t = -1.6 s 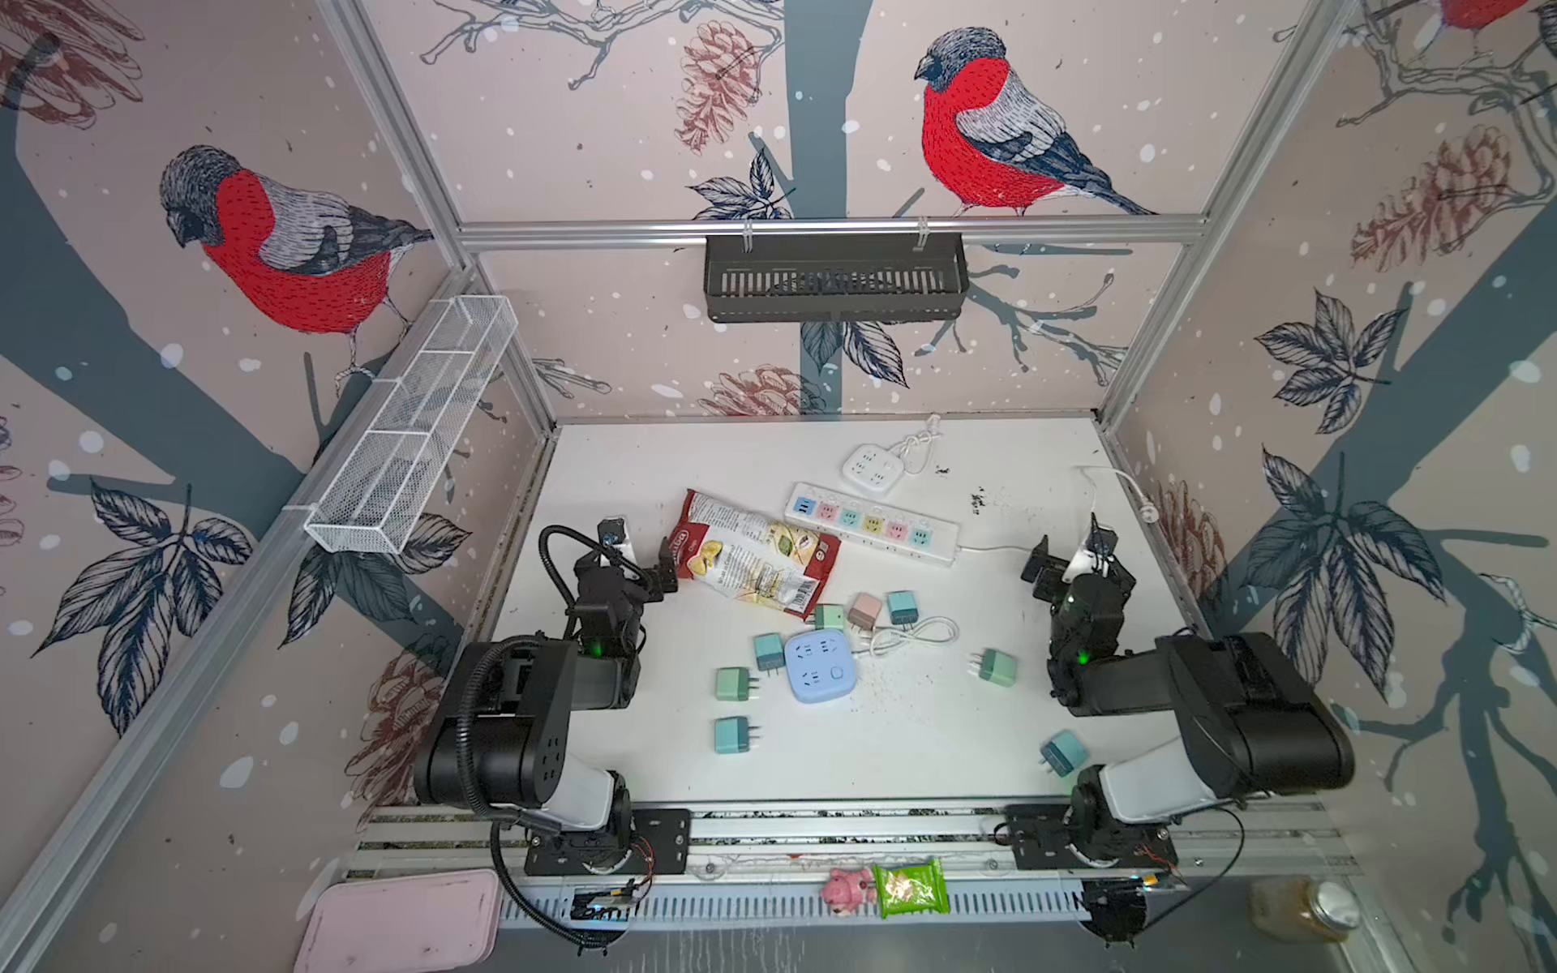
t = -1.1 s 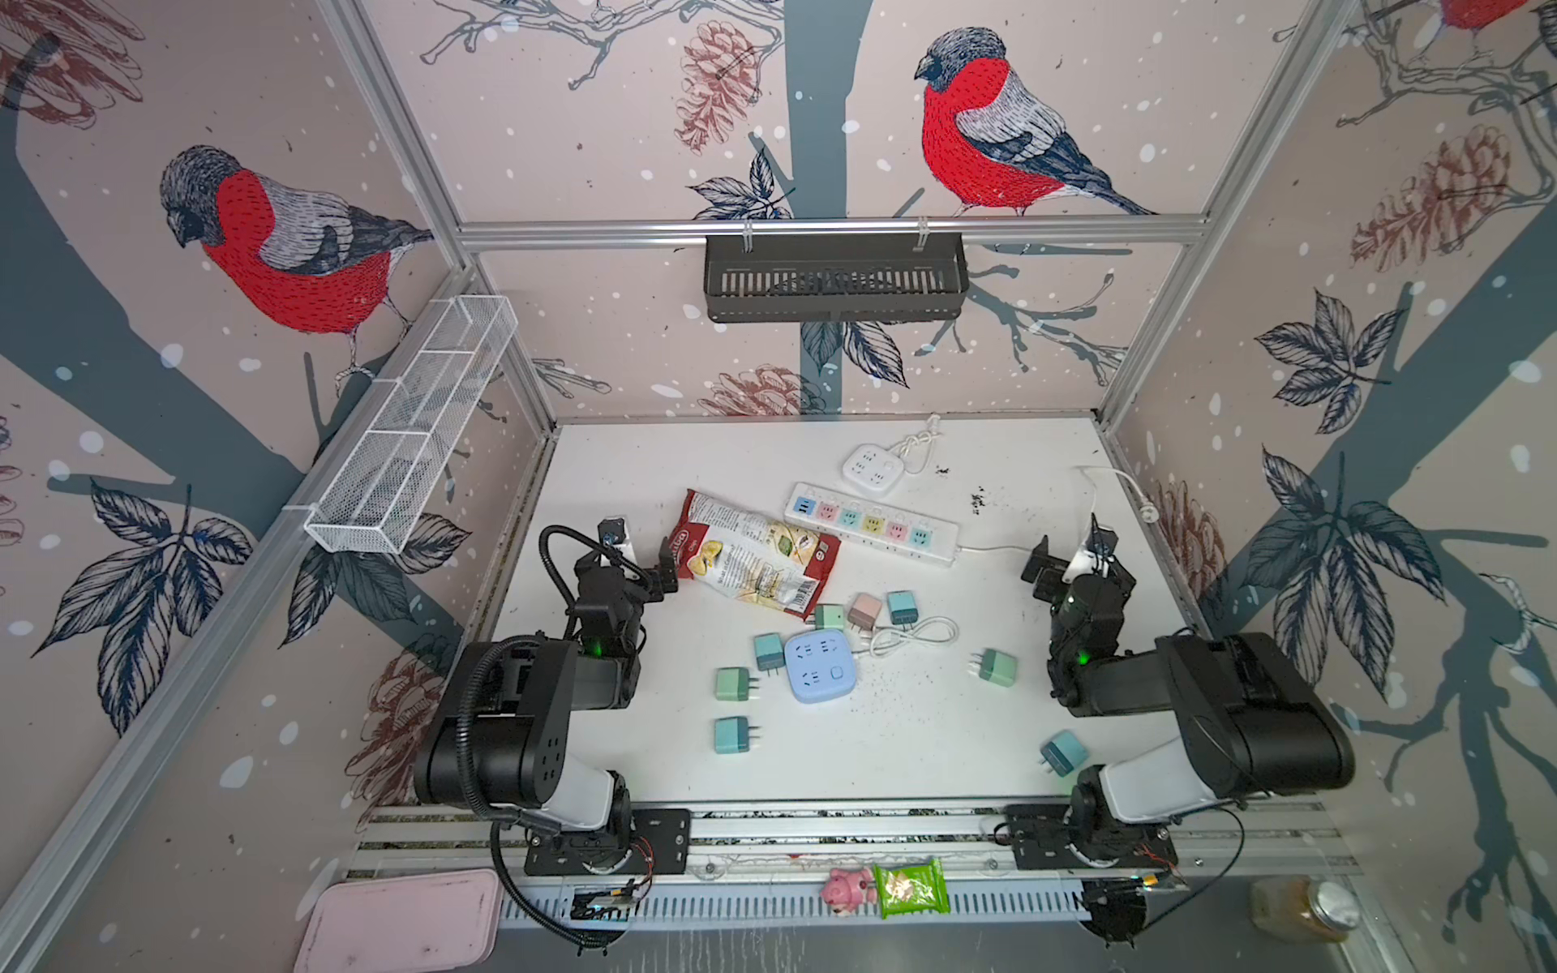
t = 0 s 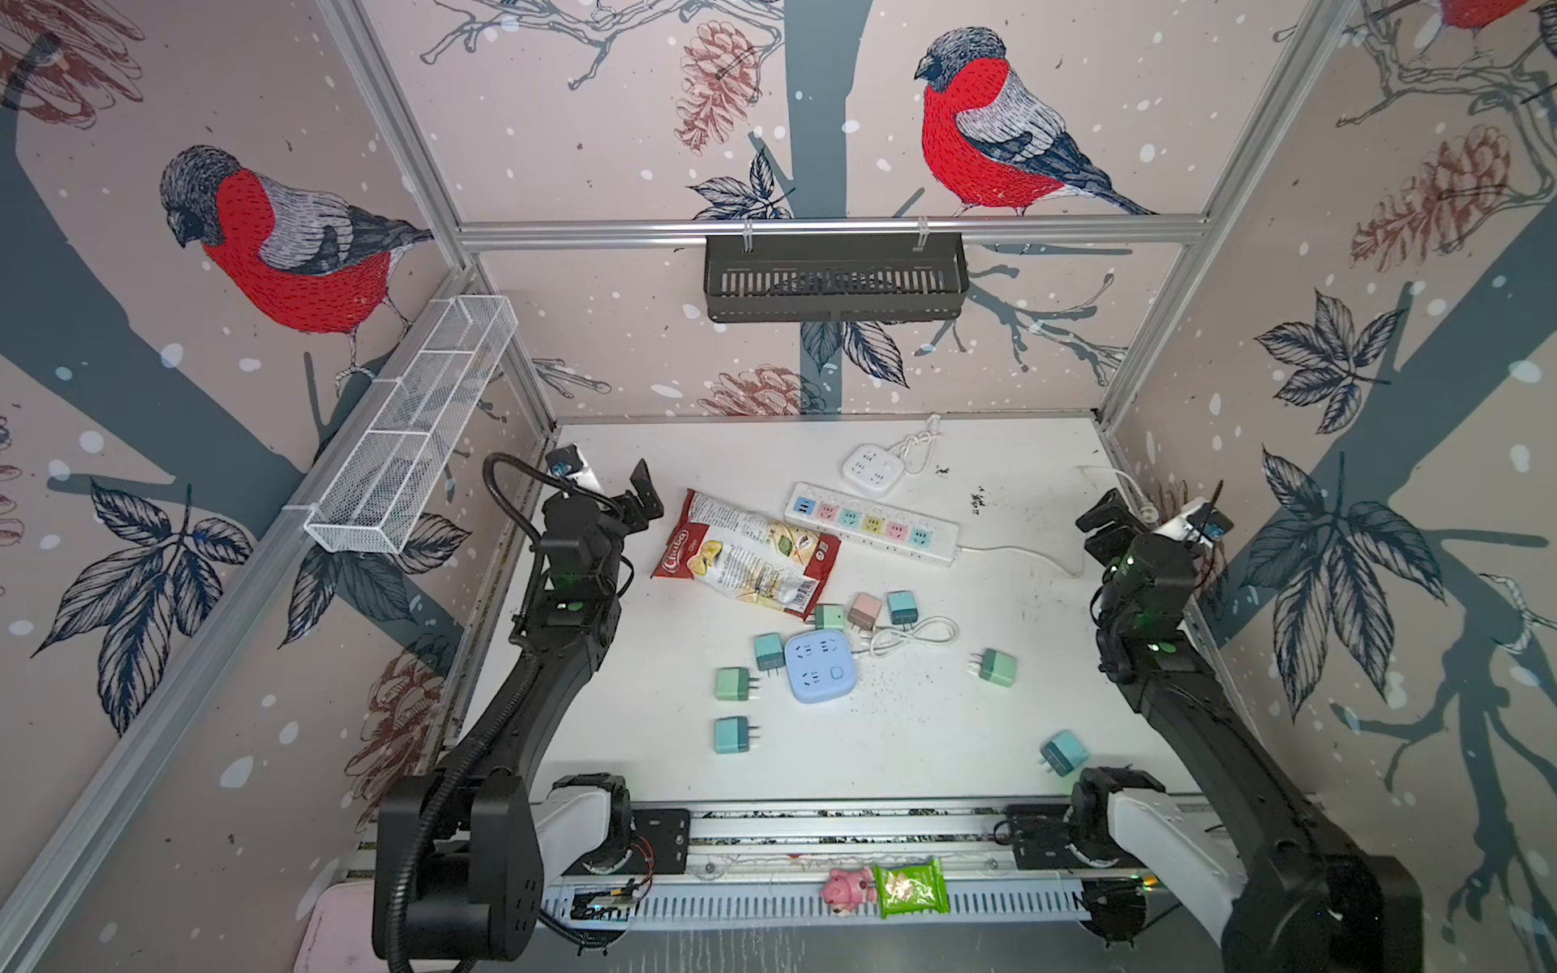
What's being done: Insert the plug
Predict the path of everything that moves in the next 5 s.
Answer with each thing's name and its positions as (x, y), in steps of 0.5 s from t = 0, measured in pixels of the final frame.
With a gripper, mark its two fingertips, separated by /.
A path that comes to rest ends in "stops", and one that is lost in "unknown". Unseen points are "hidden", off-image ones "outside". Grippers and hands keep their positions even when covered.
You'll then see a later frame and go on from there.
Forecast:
long white power strip: (871, 523) (871, 523) (871, 523) (871, 523) (875, 525) (892, 544) (905, 565) stops
robot's left gripper: (580, 481)/(642, 464) (593, 509)/(645, 477) (709, 460)/(753, 446) (779, 479)/(816, 473) (796, 495)/(833, 491) (841, 522)/(880, 527) (828, 554)/(869, 560) (822, 548)/(871, 555) (725, 563)/(787, 567) (645, 604)/(710, 590) (643, 608)/(707, 592)
robot's right gripper: (1112, 490)/(1163, 535) (1041, 508)/(1084, 540) (933, 495)/(965, 507) (942, 524)/(977, 537) (946, 526)/(983, 541) (974, 541)/(1011, 560) (965, 550)/(1005, 569) (968, 541)/(1011, 563) (1005, 577)/(1048, 612) (1051, 643)/(1088, 710) (1048, 699)/(1082, 764)

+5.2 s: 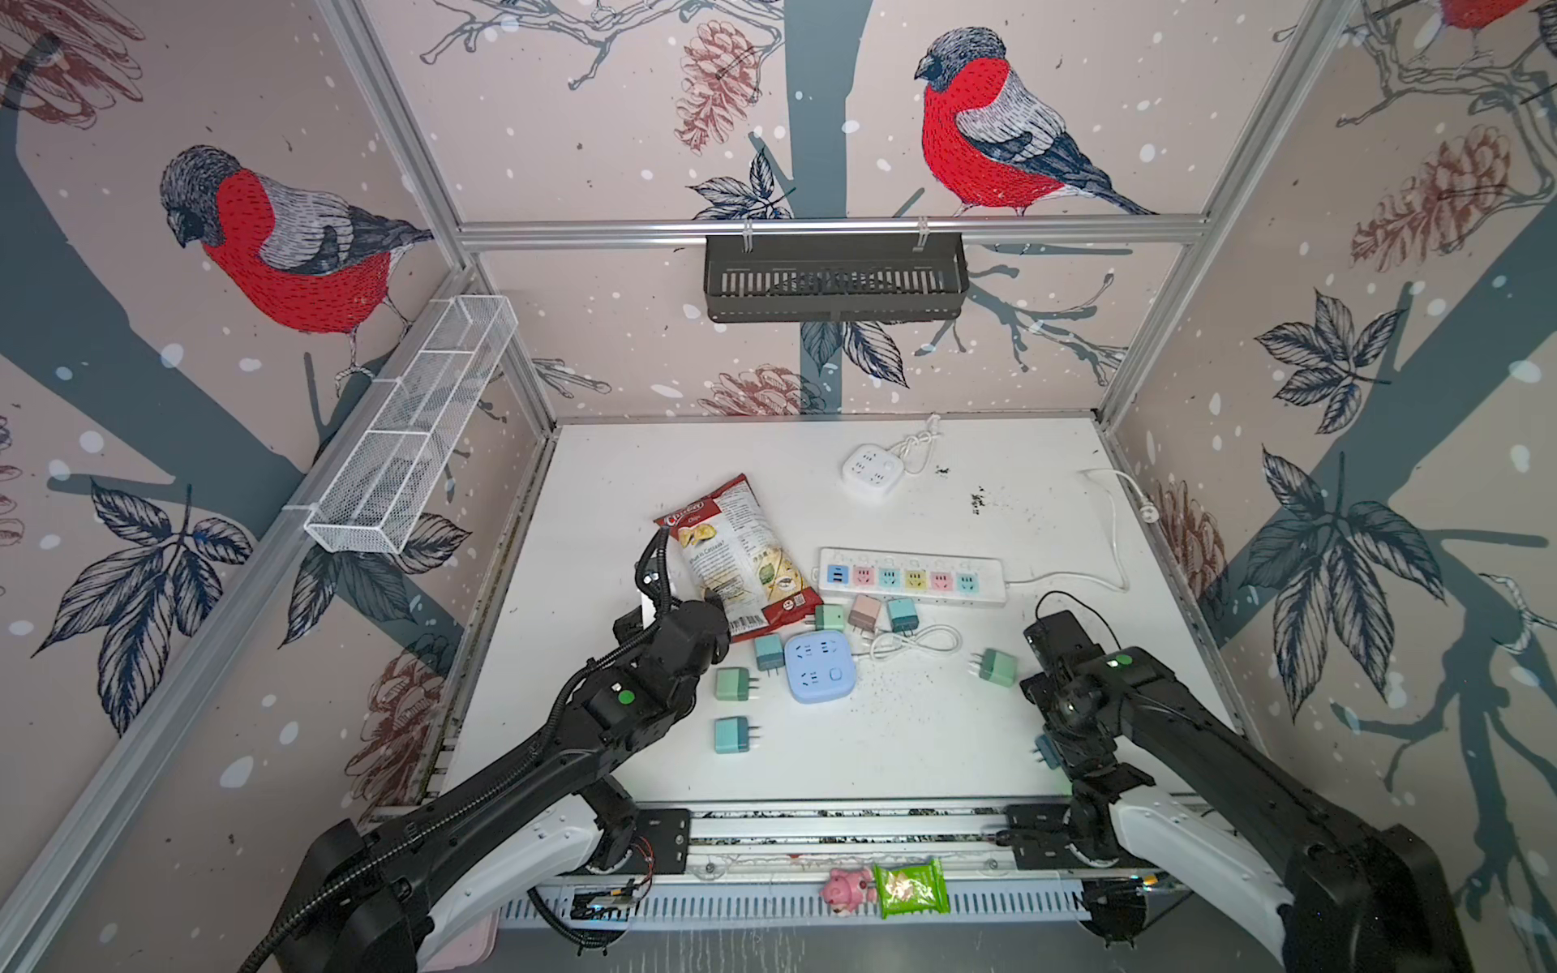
teal plug adapter: (1058, 747) (1056, 744) (1053, 742) hidden hidden (1007, 540) (931, 536) (901, 562) (890, 584) (890, 594) (890, 600)
robot's left gripper: (643, 608)/(707, 592) (643, 608)/(706, 592) (643, 608)/(706, 592) (646, 590)/(710, 568) (702, 571)/(760, 555) (704, 545)/(764, 529) (683, 515)/(749, 511) (743, 540)/(793, 552) (807, 552)/(849, 578) (844, 558)/(883, 588) (873, 573)/(904, 599)
robot's right gripper: (1039, 703)/(1071, 764) (1033, 712)/(1063, 759) (1038, 721)/(1061, 755) (1030, 670)/(1048, 697) (1011, 566)/(1034, 582) (1009, 539)/(1033, 551) (912, 521)/(938, 513) (880, 574)/(901, 551) (875, 591)/(893, 565) (871, 603)/(889, 576) (868, 603)/(886, 577)

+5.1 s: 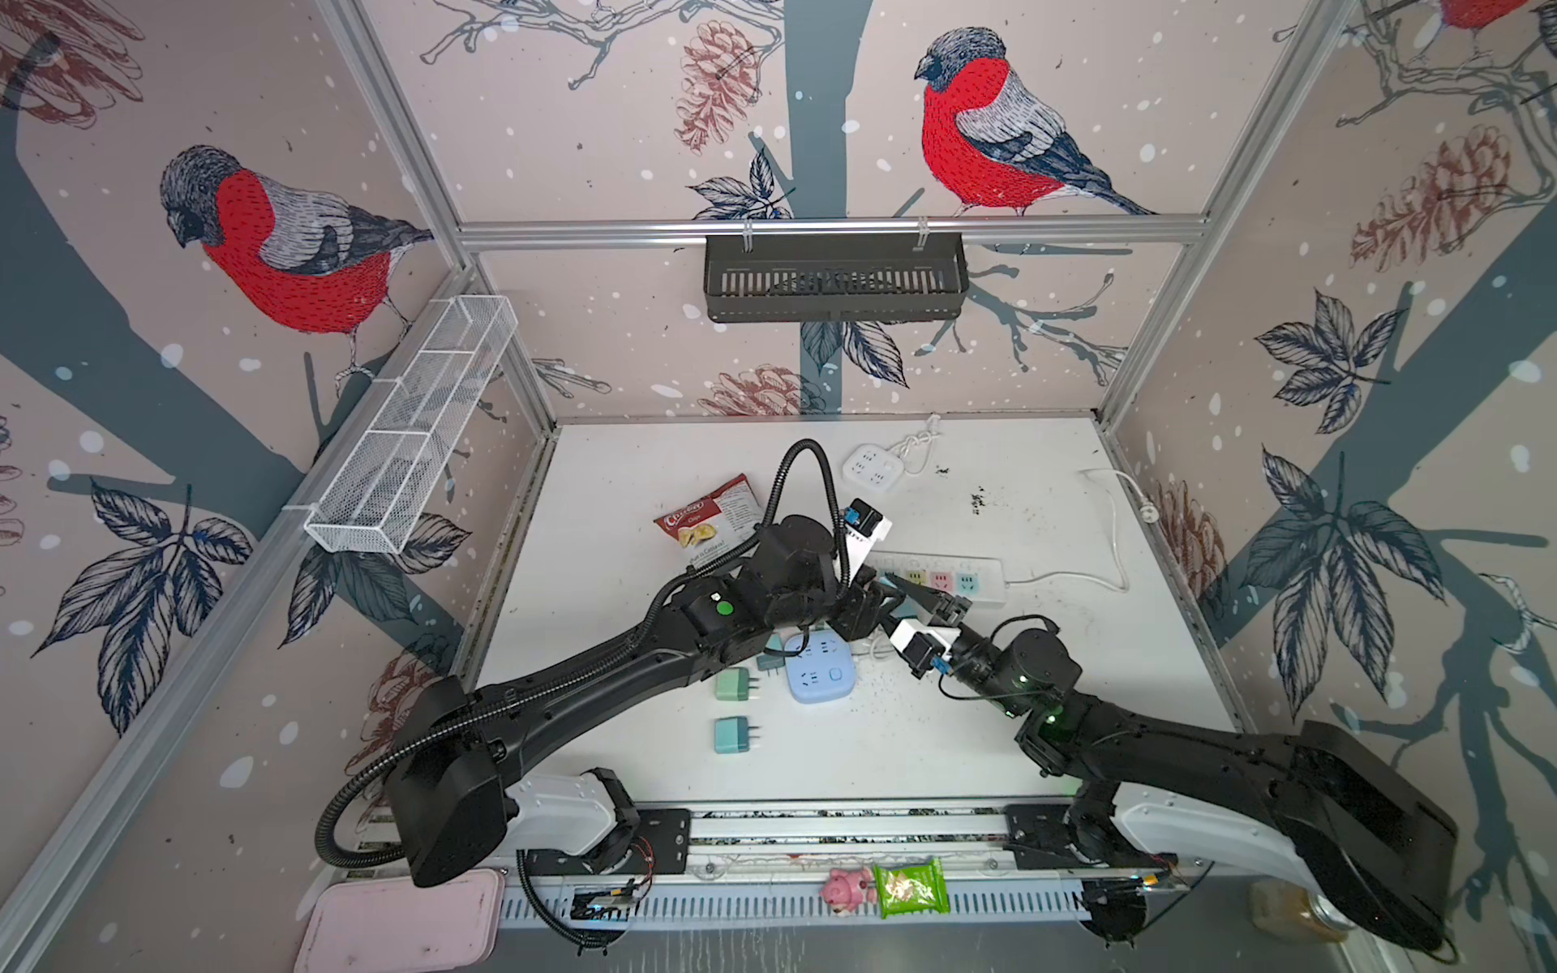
teal plug adapter: (890, 601) (878, 586) (848, 548) (835, 523) (861, 511) (895, 496) hidden hidden hidden hidden hidden
robot's left gripper: (876, 573)/(903, 596) (893, 579)/(907, 591) (855, 545)/(871, 555) (835, 514)/(850, 524) (859, 502)/(871, 516) (910, 490)/(917, 507) (949, 494)/(953, 511) (971, 538)/(973, 555) (980, 561)/(980, 578) stops
robot's right gripper: (869, 604)/(886, 578) (875, 598)/(893, 574) (879, 602)/(929, 549) (929, 547)/(994, 509) (1011, 514)/(1082, 508) (1055, 494)/(1113, 516) (1080, 496)/(1130, 533) (1101, 506)/(1144, 552) (1113, 512)/(1151, 561) stops

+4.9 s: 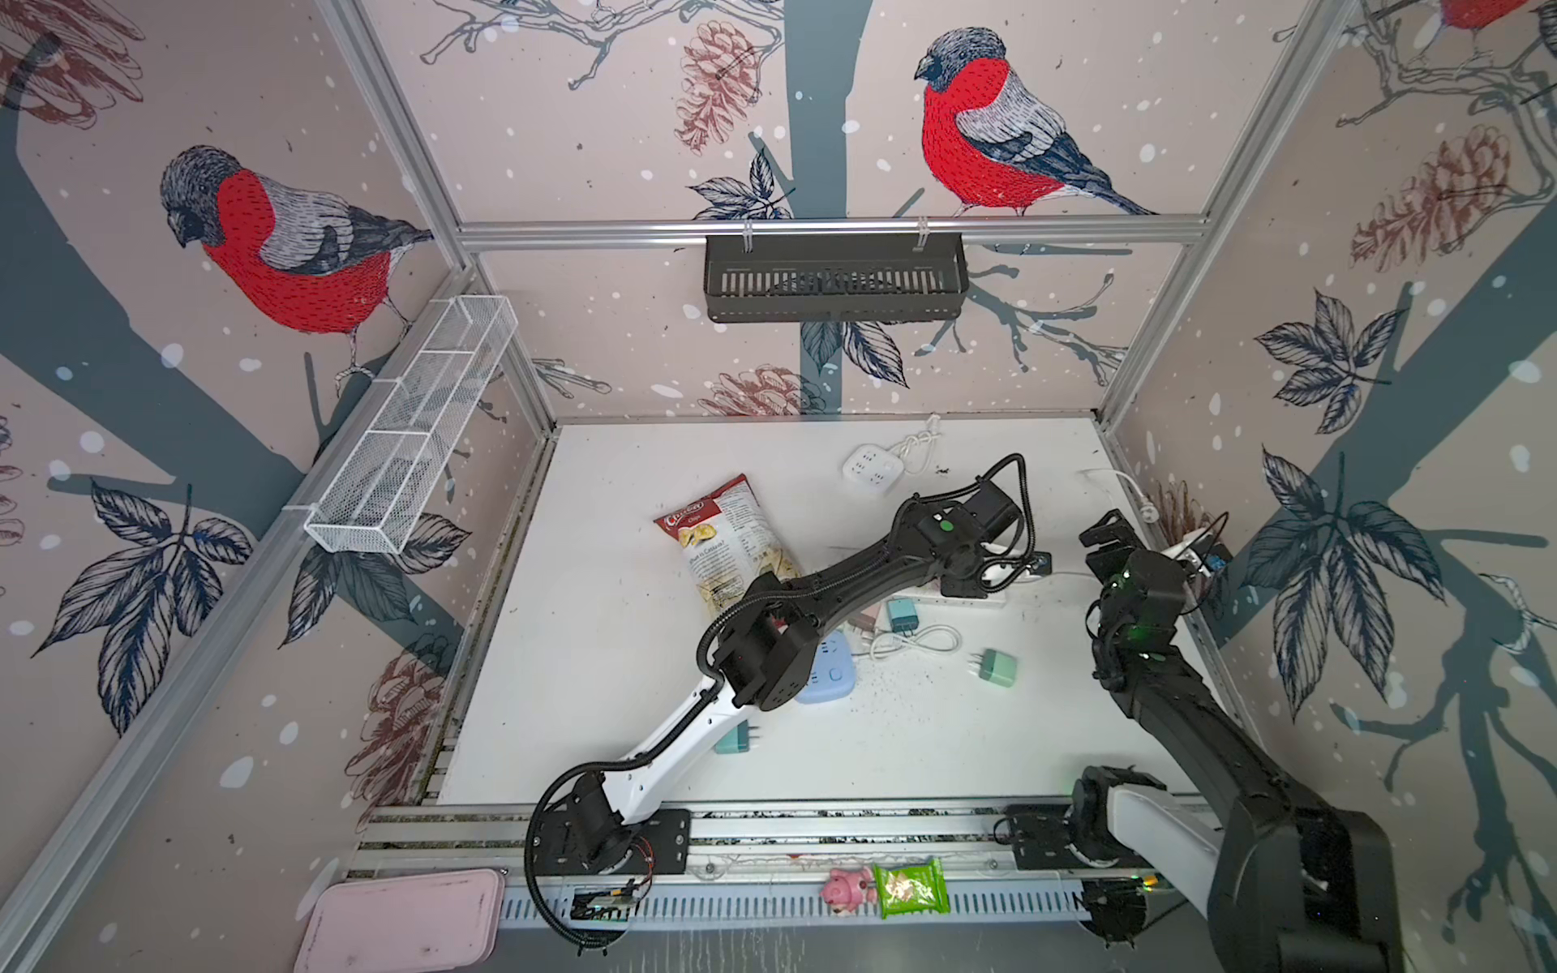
robot's left gripper: (979, 565)/(979, 583) (977, 572)/(977, 589) (971, 572)/(971, 589) (955, 581)/(956, 598) (956, 580)/(955, 596) (957, 540)/(956, 598) (962, 546)/(962, 581) (957, 566)/(958, 580) (956, 559)/(957, 573) (956, 566)/(958, 577) (957, 574)/(958, 585)

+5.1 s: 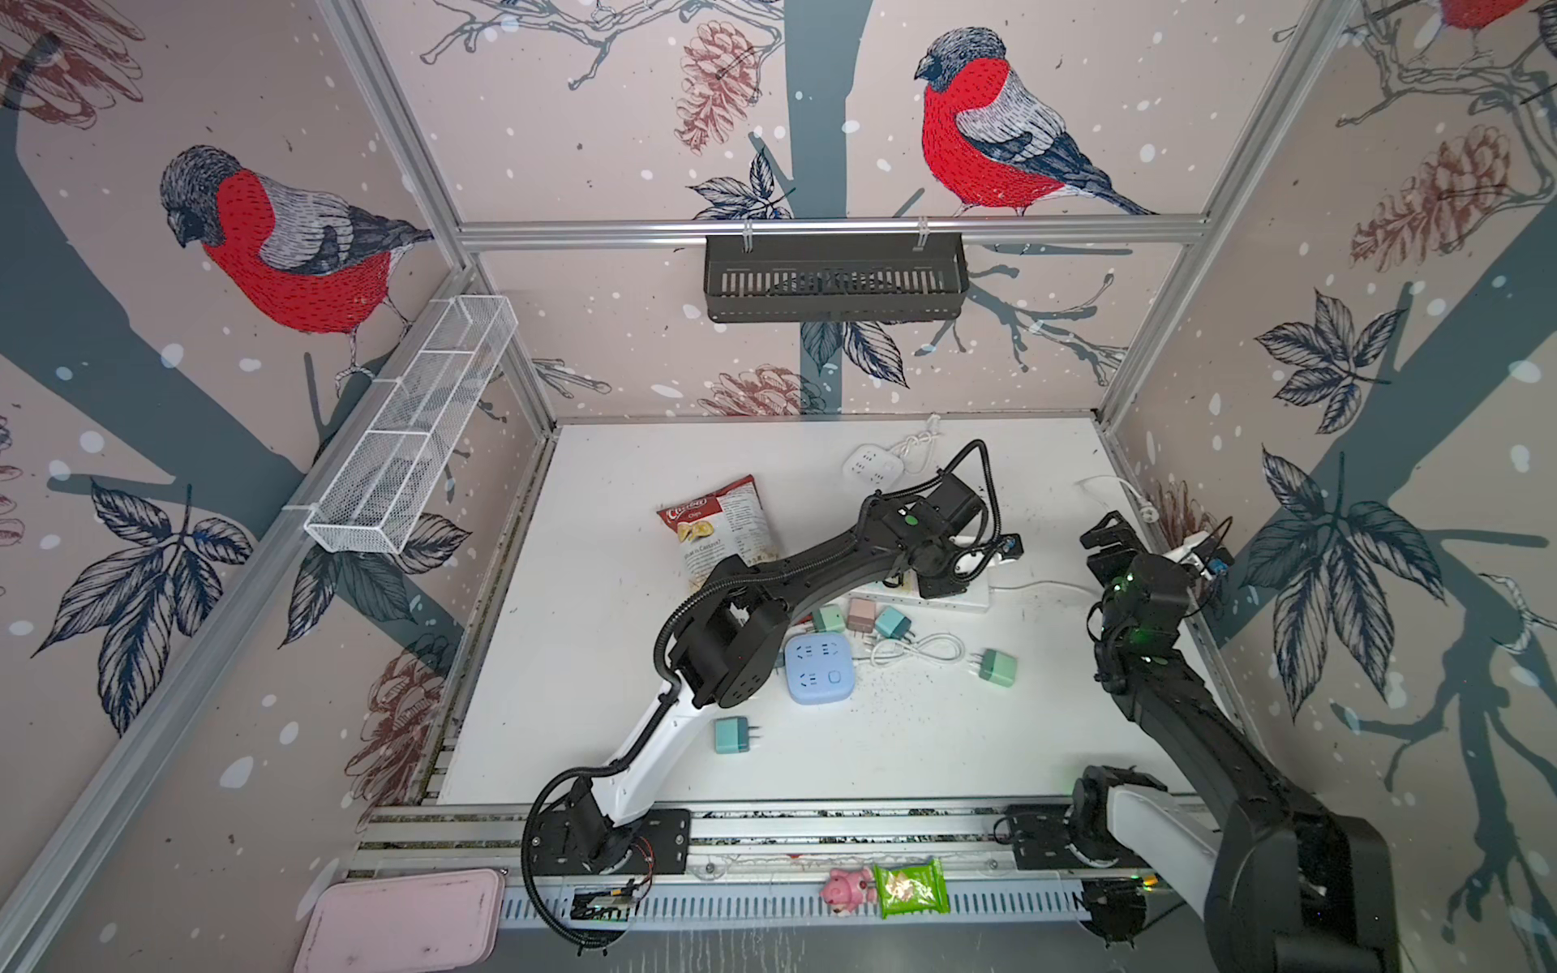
robot's left gripper: (957, 573)/(959, 586) (922, 534)/(942, 598) (716, 546)/(777, 575) (737, 517)/(794, 547) (737, 522)/(793, 552) (728, 516)/(785, 548) (724, 513)/(782, 557) (743, 506)/(798, 547) (744, 504)/(799, 545) (742, 505)/(797, 548) (727, 498)/(786, 539)
robot's right gripper: (1114, 514)/(1149, 563) (1105, 498)/(1141, 547) (1027, 528)/(1049, 585) (1010, 599)/(1032, 659) (996, 616)/(1023, 677) (1007, 603)/(1039, 661) (1016, 632)/(1050, 693) (971, 647)/(1009, 703) (971, 634)/(1007, 686) (990, 620)/(1025, 671) (985, 631)/(1030, 678)

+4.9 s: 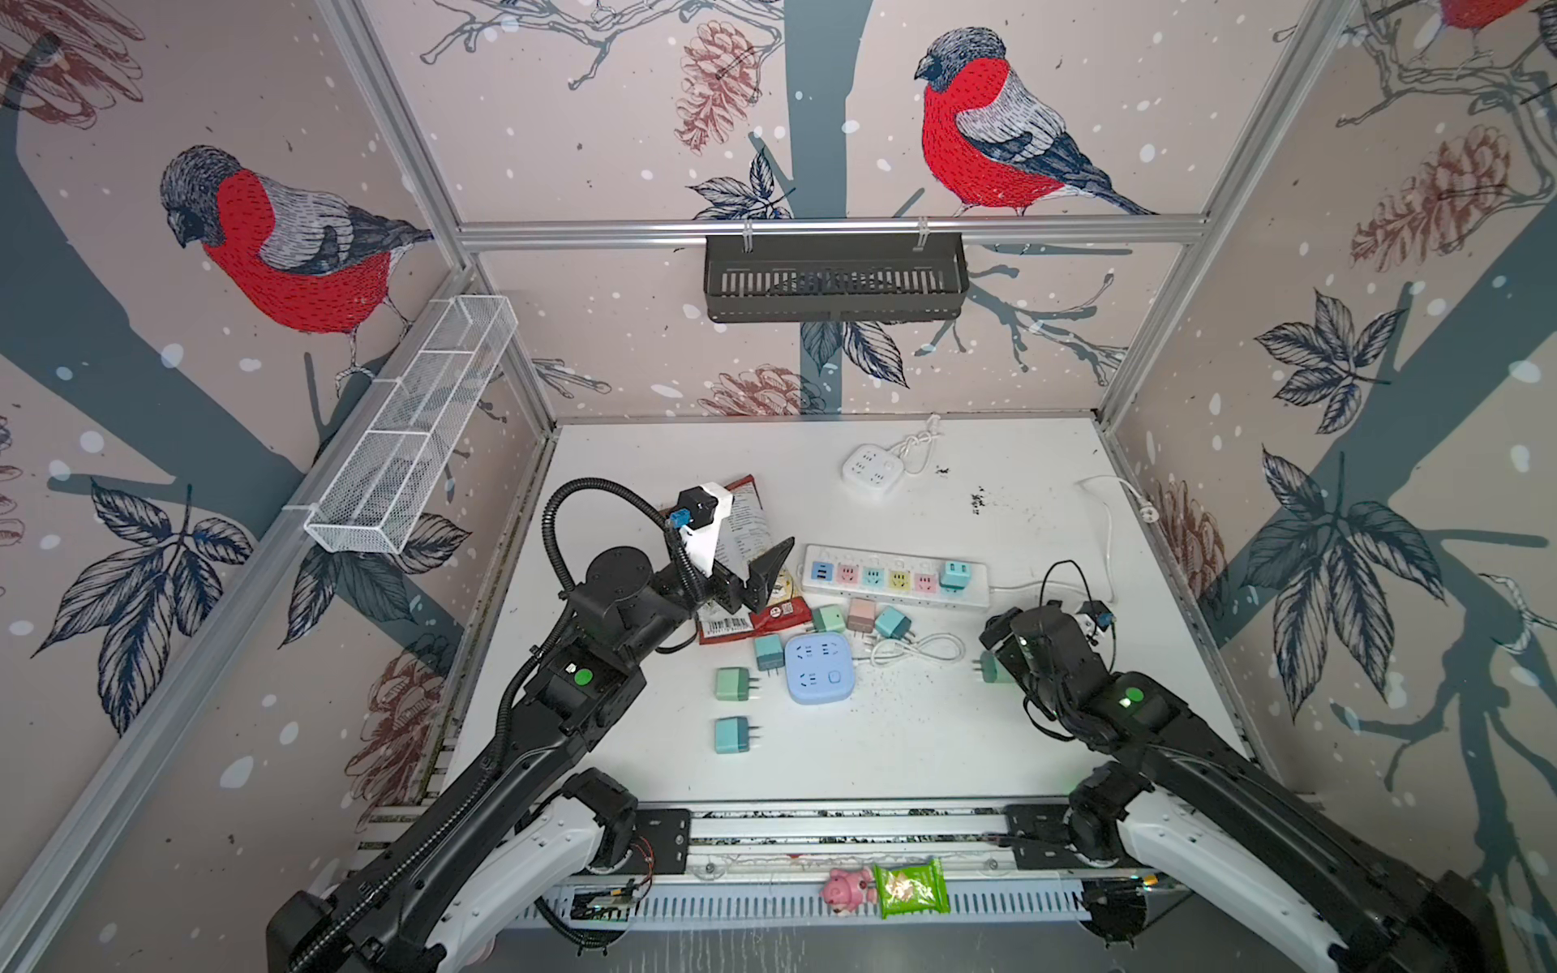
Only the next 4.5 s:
green plug adapter: (997, 667) hidden hidden hidden hidden hidden hidden hidden hidden (961, 562)
robot's left gripper: (734, 499)/(792, 540) (703, 513)/(764, 544) (709, 518)/(768, 536) (722, 513)/(781, 527) (726, 512)/(784, 528) (726, 513)/(783, 527) (727, 512)/(784, 526) (735, 516)/(789, 526) (746, 514)/(799, 525) (765, 498)/(815, 524)
robot's right gripper: (991, 621)/(1034, 669) (959, 663)/(1005, 704) (972, 655)/(1010, 685) (974, 651)/(1011, 677) (970, 649)/(1010, 669) (966, 658)/(1003, 671) (971, 660)/(1000, 669) (971, 648)/(997, 657) (946, 585)/(972, 588) (940, 560)/(968, 554)

